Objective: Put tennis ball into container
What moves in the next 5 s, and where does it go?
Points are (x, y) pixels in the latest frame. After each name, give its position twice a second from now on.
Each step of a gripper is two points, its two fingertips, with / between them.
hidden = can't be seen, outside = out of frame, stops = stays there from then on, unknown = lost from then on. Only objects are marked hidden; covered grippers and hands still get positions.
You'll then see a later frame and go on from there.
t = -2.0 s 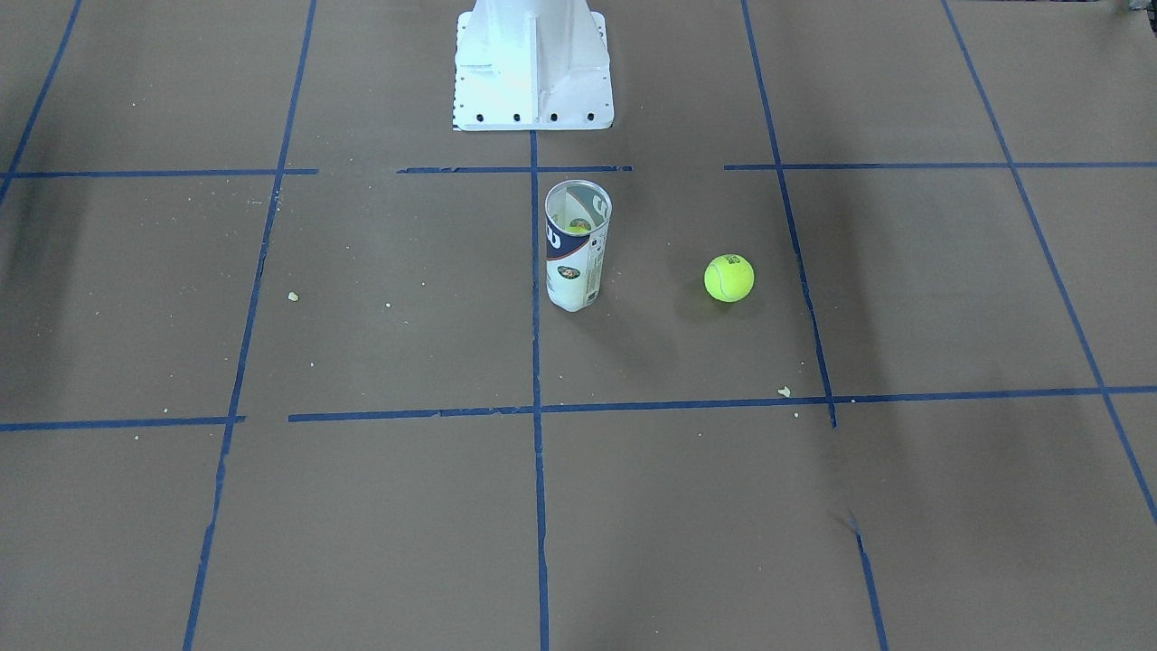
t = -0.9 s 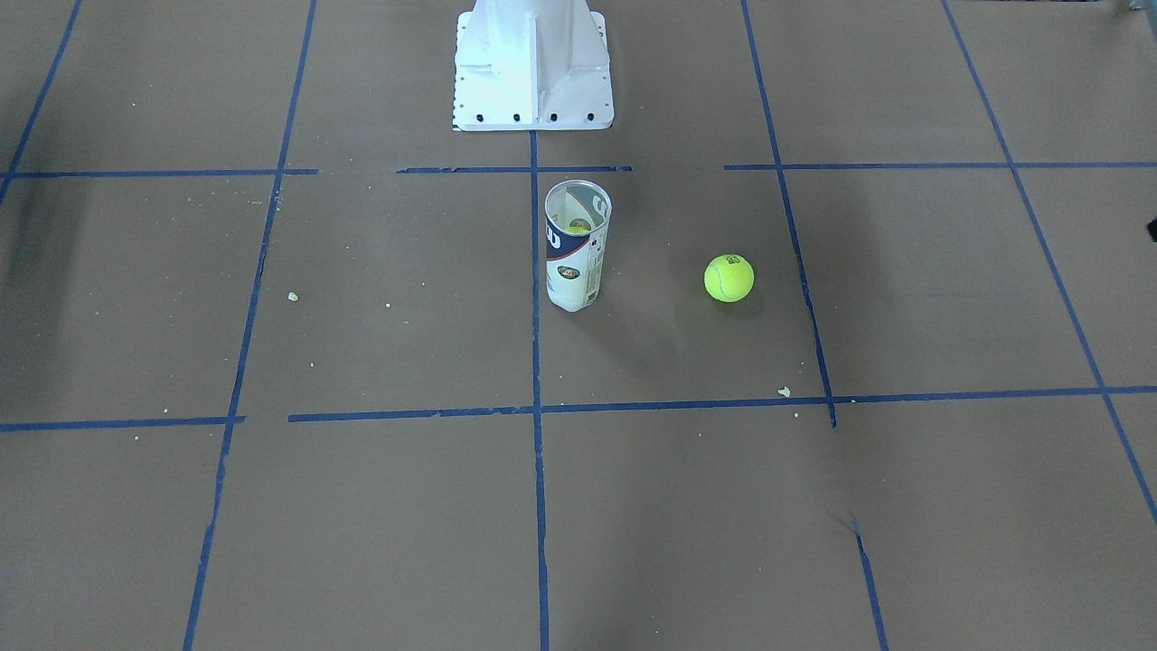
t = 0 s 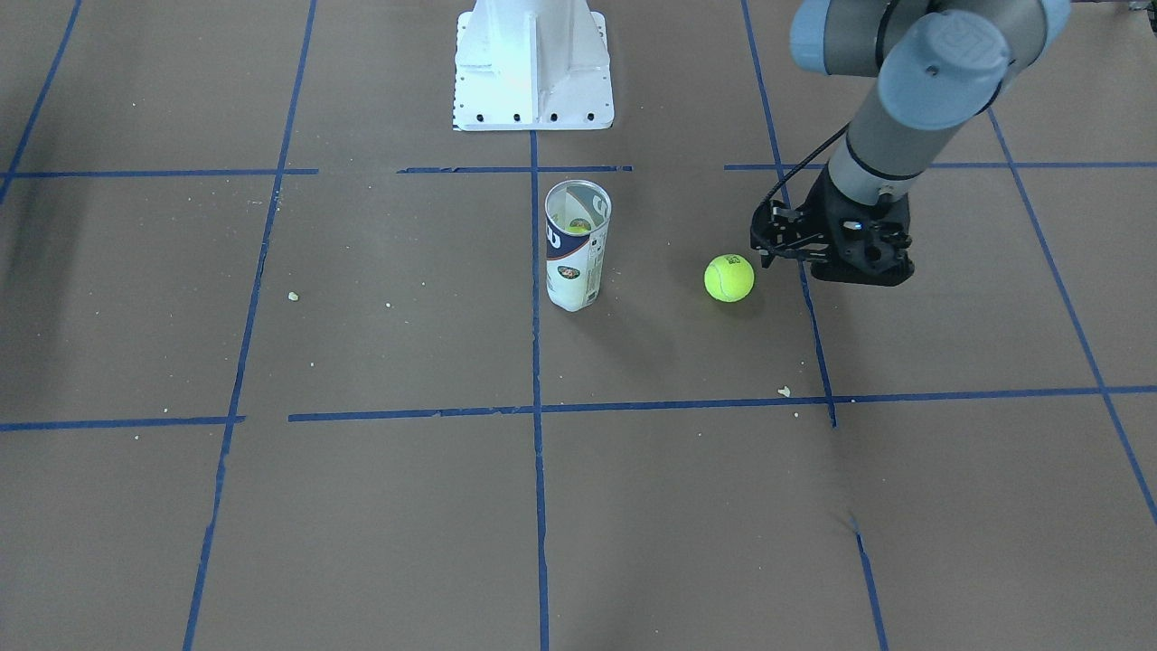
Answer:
yellow-green tennis ball: (729, 277) (729, 277) (729, 277) (729, 277) (729, 273) (730, 270) (726, 249) (711, 195) (697, 140) (640, 163) (580, 194)
robot's left gripper: (836, 273)/(764, 268) (790, 288)/(727, 290) (766, 272)/(707, 278) (759, 269)/(702, 275) (752, 273)/(695, 278) (748, 276)/(695, 280) (765, 248)/(722, 252) (785, 153)/(735, 160) (663, 138)/(612, 150) (606, 173)/(557, 184) (596, 190)/(548, 202)

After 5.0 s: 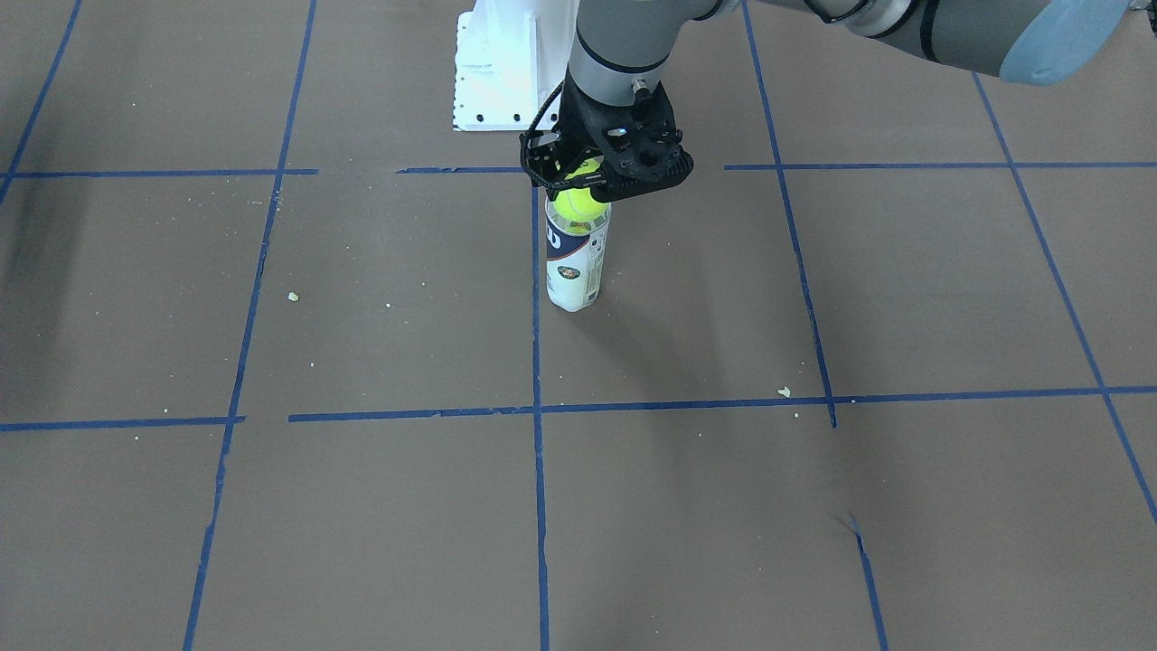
yellow-green tennis ball: (580, 193) (580, 203) (579, 213) (578, 222) stops
robot's left gripper: (596, 190)/(548, 201) (612, 182)/(541, 198) (631, 174)/(554, 184) (826, 231)/(738, 220) (1127, 339)/(1030, 326) outside outside outside outside stops

